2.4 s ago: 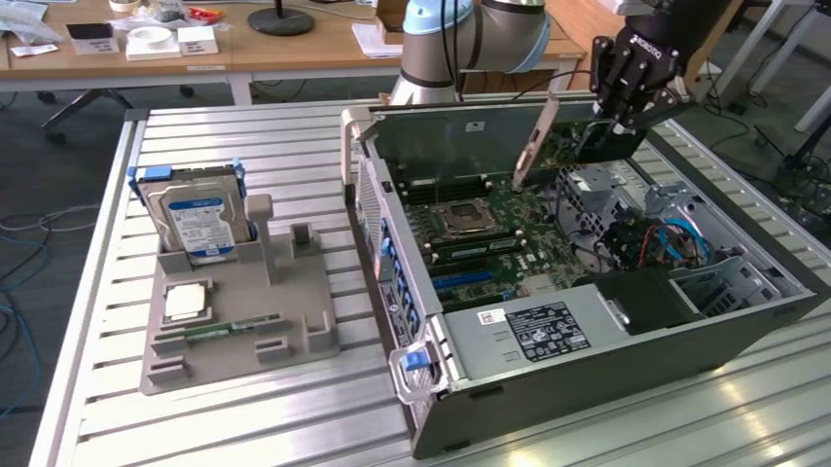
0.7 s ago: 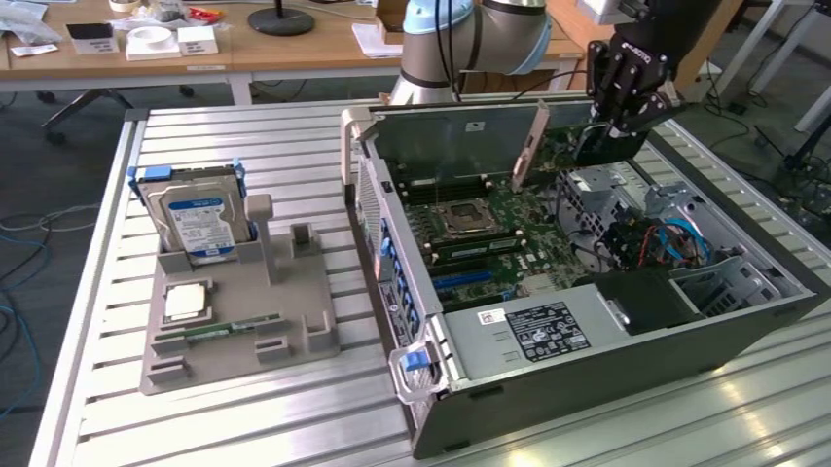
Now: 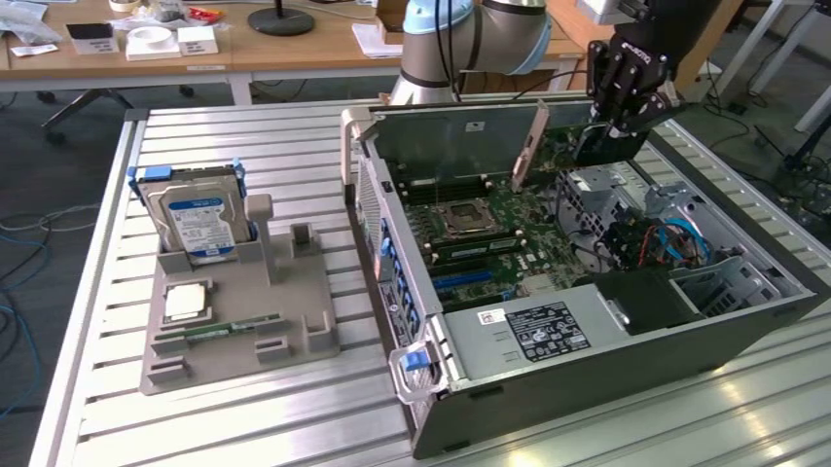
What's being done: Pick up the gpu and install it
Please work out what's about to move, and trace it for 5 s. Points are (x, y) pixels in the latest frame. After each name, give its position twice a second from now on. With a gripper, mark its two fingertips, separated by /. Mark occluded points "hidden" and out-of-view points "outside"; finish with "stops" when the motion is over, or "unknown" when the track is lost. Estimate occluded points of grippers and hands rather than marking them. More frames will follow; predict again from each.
graphics card with metal bracket: (579, 145) (577, 145) (572, 146) (564, 148) (559, 149) (555, 149) stops
gripper: (595, 138)/(603, 147) (594, 138)/(602, 147) (589, 138)/(597, 148) (579, 139)/(587, 149) (571, 141)/(578, 150) stops

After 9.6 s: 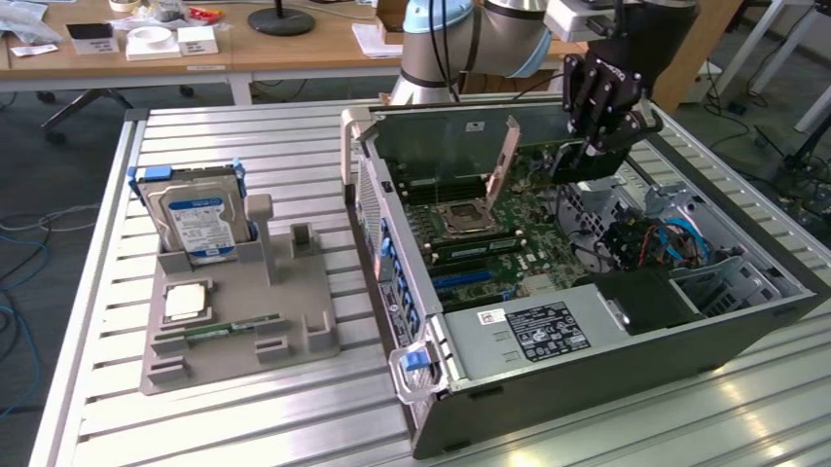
graphics card with metal bracket: (557, 163) (556, 165) (556, 166) (556, 166) (556, 166) (555, 167) (553, 169) (550, 173) (545, 176) (539, 180) (535, 183)
gripper: (572, 155)/(580, 165) (571, 156)/(579, 166) (571, 156)/(579, 166) (571, 157)/(579, 167) (571, 157)/(579, 167) (571, 157)/(578, 168) (569, 161)/(576, 171) (567, 162)/(574, 173) (561, 166)/(569, 176) (556, 171)/(563, 181) (552, 175)/(558, 186)

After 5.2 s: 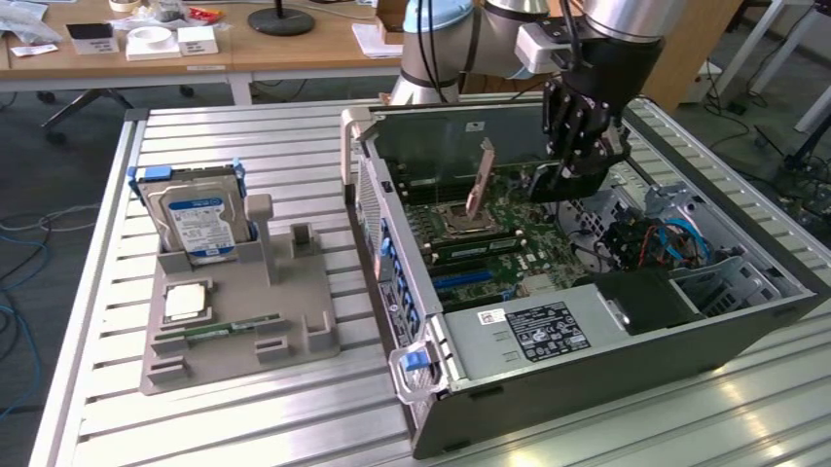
graphics card with metal bracket: (534, 183) (530, 187) (525, 191) (521, 196) (518, 199) (515, 201) (515, 203) (514, 205) stops
gripper: (551, 176)/(558, 186) (548, 178)/(555, 188) (544, 183)/(550, 194) (540, 188)/(546, 199) (536, 193)/(542, 203) (536, 193)/(542, 204) (534, 196)/(540, 206) stops

